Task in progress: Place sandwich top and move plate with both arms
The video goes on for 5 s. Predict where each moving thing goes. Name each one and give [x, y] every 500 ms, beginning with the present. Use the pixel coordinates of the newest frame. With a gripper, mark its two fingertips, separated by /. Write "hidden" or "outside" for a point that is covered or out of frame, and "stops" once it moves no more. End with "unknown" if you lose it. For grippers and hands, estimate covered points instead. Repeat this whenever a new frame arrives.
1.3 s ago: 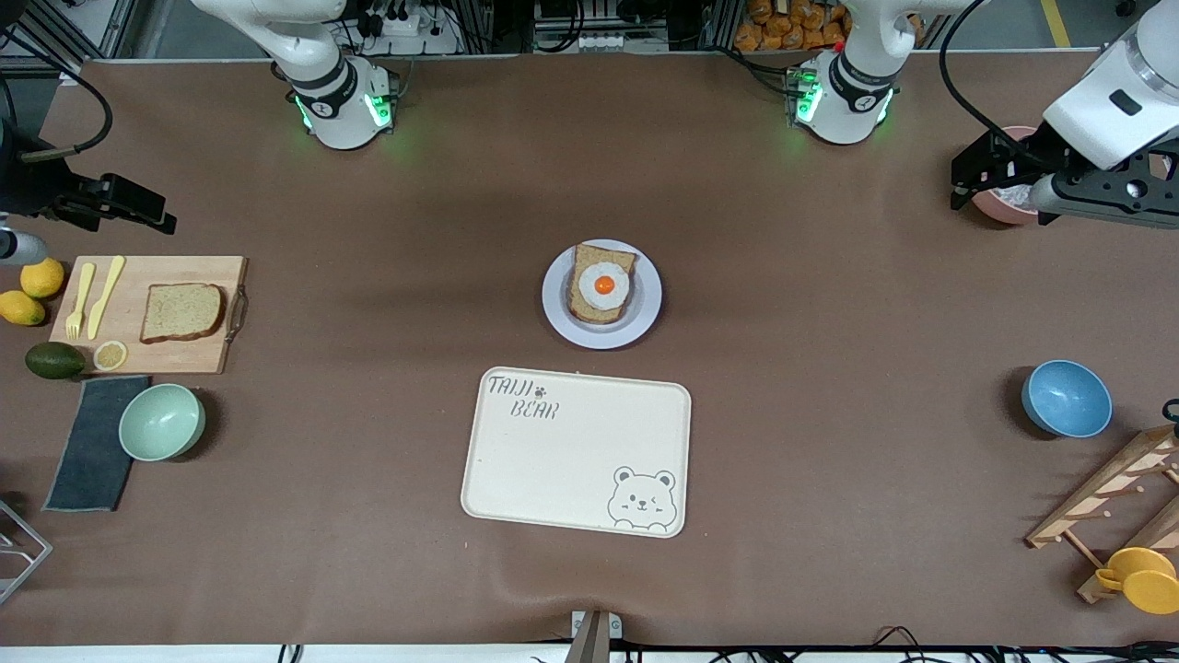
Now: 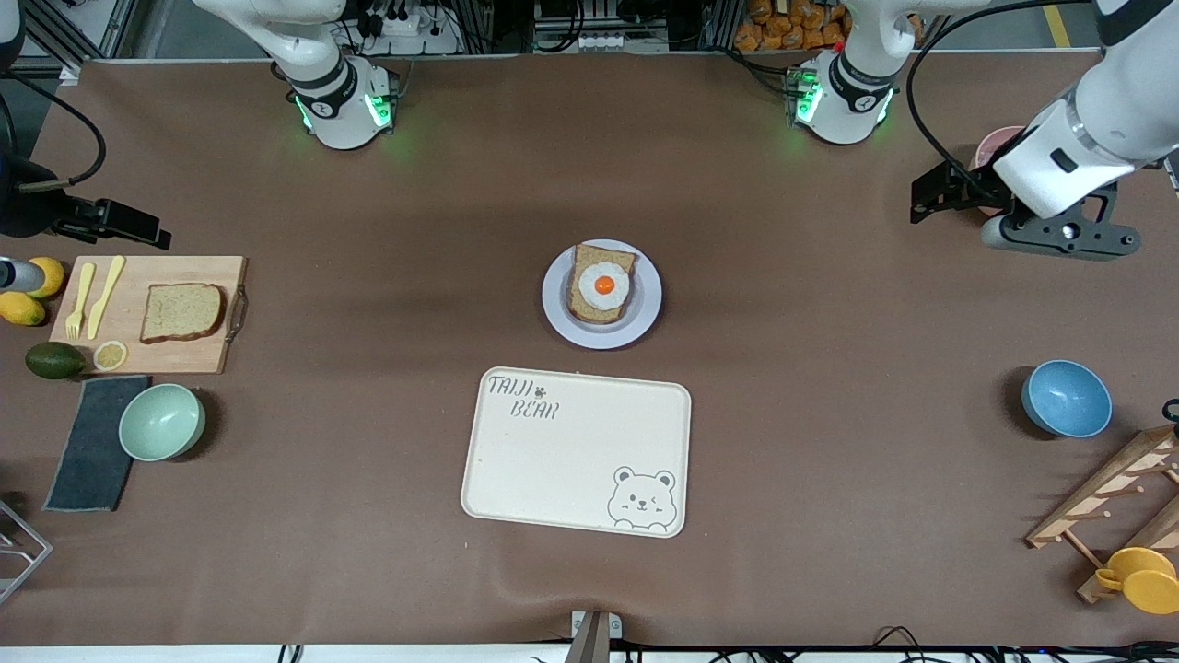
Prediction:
robot's right gripper: [99, 236]/[165, 241] [88, 251]/[148, 262] [87, 275]/[139, 287] [91, 292]/[136, 301] [91, 325]/[130, 323] [102, 321]/[130, 318] [120, 324]/[142, 319] [131, 323]/[148, 318] [142, 320]/[151, 317] [149, 315]/[150, 314] [148, 305]/[149, 305]

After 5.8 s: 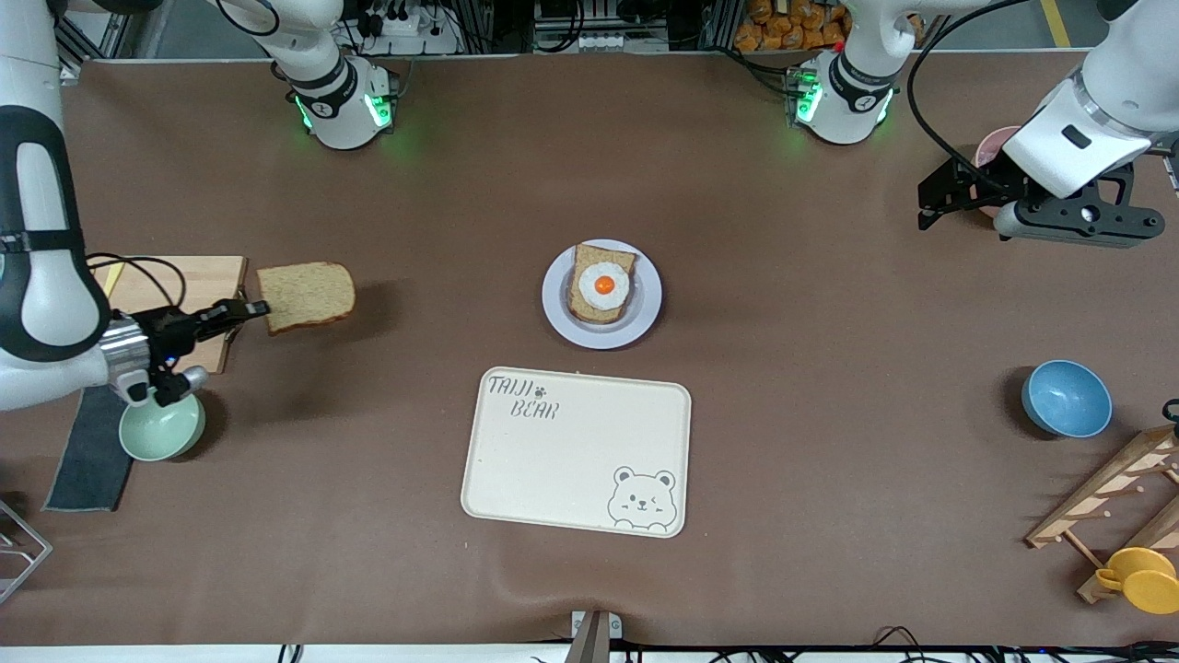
plain bread slice: [306, 295] [402, 286] [496, 276] [560, 269] [591, 272] stops
robot's left gripper: [923, 224]/[997, 234] [923, 224]/[996, 234] [923, 224]/[996, 234] [923, 224]/[996, 234] [923, 224]/[996, 234] [923, 225]/[996, 234] [921, 224]/[994, 234] [919, 226]/[991, 235] [905, 229]/[974, 239] [889, 233]/[955, 243] [864, 245]/[925, 256]
robot's right gripper: [265, 306]/[265, 306] [367, 296]/[368, 295] [459, 279]/[459, 278] [530, 265]/[531, 265] [560, 267]/[561, 267] [560, 275]/[564, 274] [552, 280]/[570, 280] [526, 293]/[544, 294] [438, 301]/[467, 305] [295, 309]/[339, 316] [207, 298]/[258, 302]

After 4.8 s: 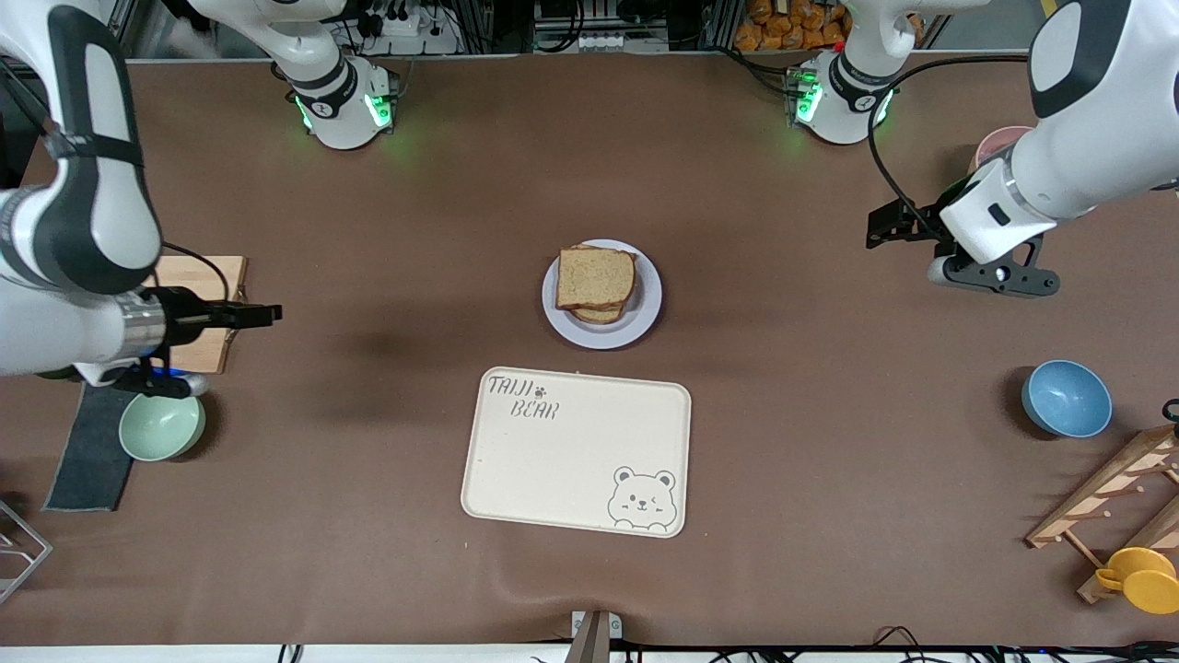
robot's left gripper: [872, 242]/[934, 252] [851, 254]/[904, 270] [820, 266]/[861, 290] [774, 272]/[804, 300] [714, 279]/[743, 303] [677, 283]/[705, 301] [648, 289]/[676, 303] [643, 286]/[671, 299] [633, 283]/[660, 296] stops
robot's right gripper: [231, 306]/[280, 310] [154, 275]/[212, 275] [76, 217]/[152, 215] [68, 203]/[150, 201] [67, 208]/[150, 206] [71, 209]/[152, 207] stops

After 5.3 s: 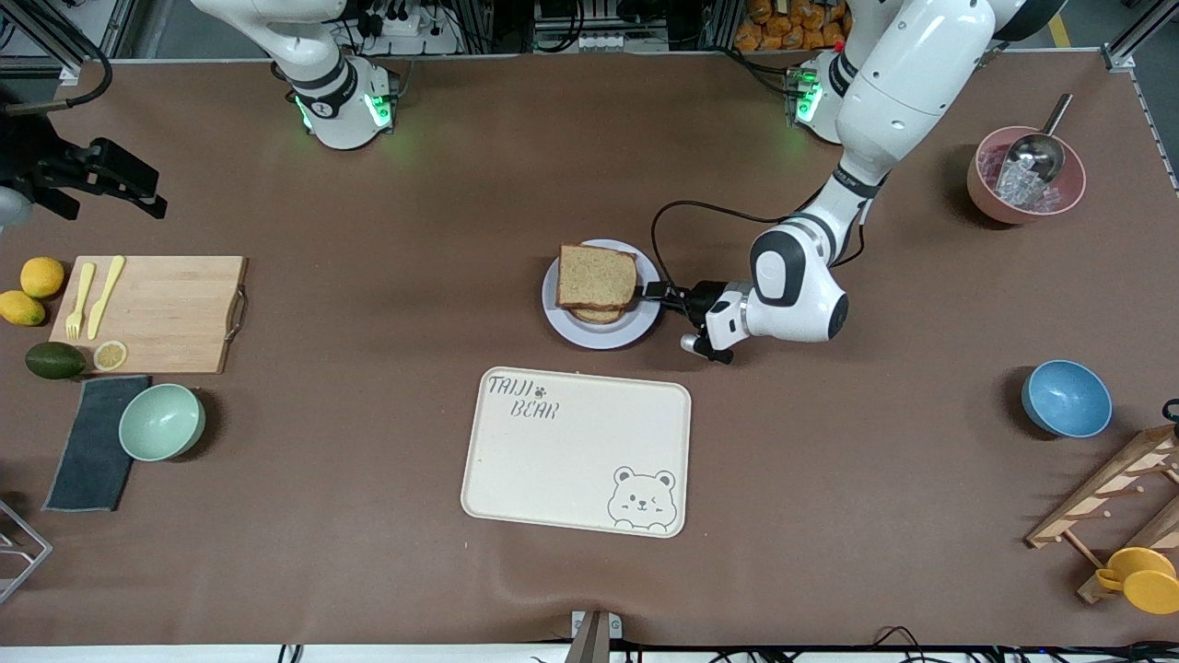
plain bread slice: [597, 276] [582, 278] [580, 278] [578, 296] [568, 334] [558, 372] [549, 403] [542, 421] [535, 439] stops
round white plate: [602, 295] [591, 293] [591, 293] [595, 308] [588, 342] [581, 376] [574, 405] [564, 424] [554, 443] stops
bread slice with egg: [602, 285] [589, 284] [589, 284] [592, 299] [583, 333] [574, 367] [565, 396] [557, 415] [548, 434] stops
robot's left gripper: [634, 292]/[649, 299] [631, 291]/[638, 294] [630, 293]/[633, 295] [632, 302]/[635, 303] [628, 312]/[630, 313] [623, 345]/[625, 346] [612, 391]/[613, 391] [599, 414]/[602, 414] [605, 428]/[623, 428] [632, 445]/[663, 443] [684, 452]/[722, 456]

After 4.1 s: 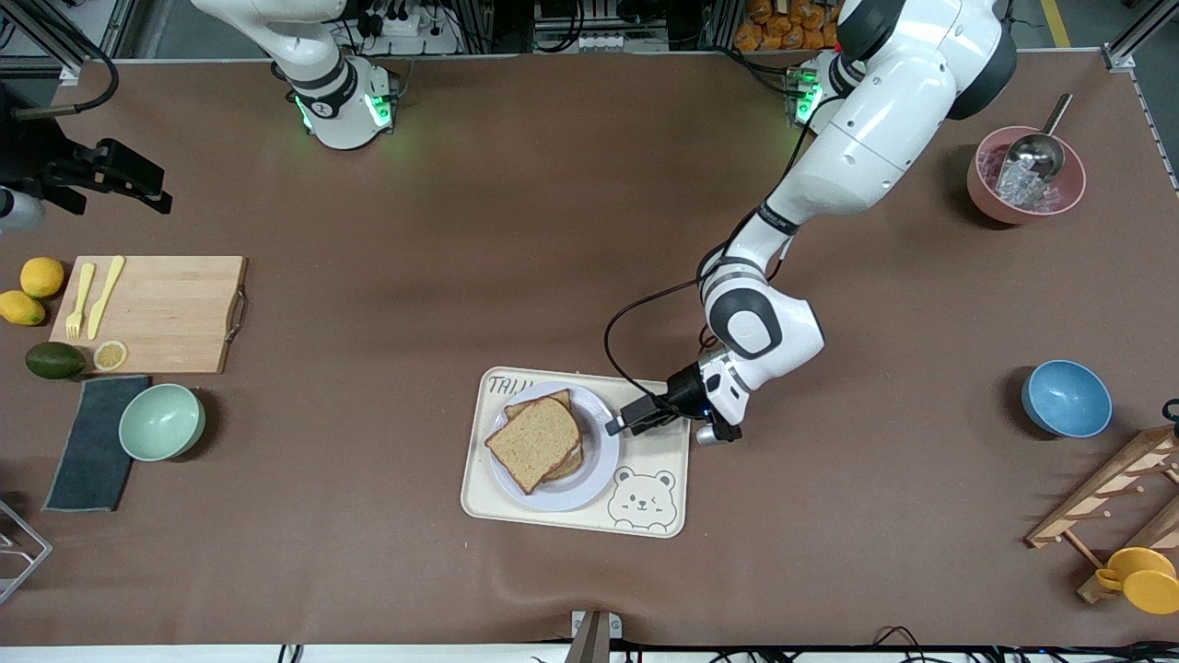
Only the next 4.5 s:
robot's left gripper: [609, 432]/[630, 431] [634, 444]/[665, 442] [695, 452]/[733, 458] [756, 425]/[798, 440] [814, 400]/[859, 420] [853, 370]/[908, 387] [923, 305]/[989, 311] [960, 246]/[1038, 249] [966, 215]/[1045, 218] [963, 197]/[1041, 199]

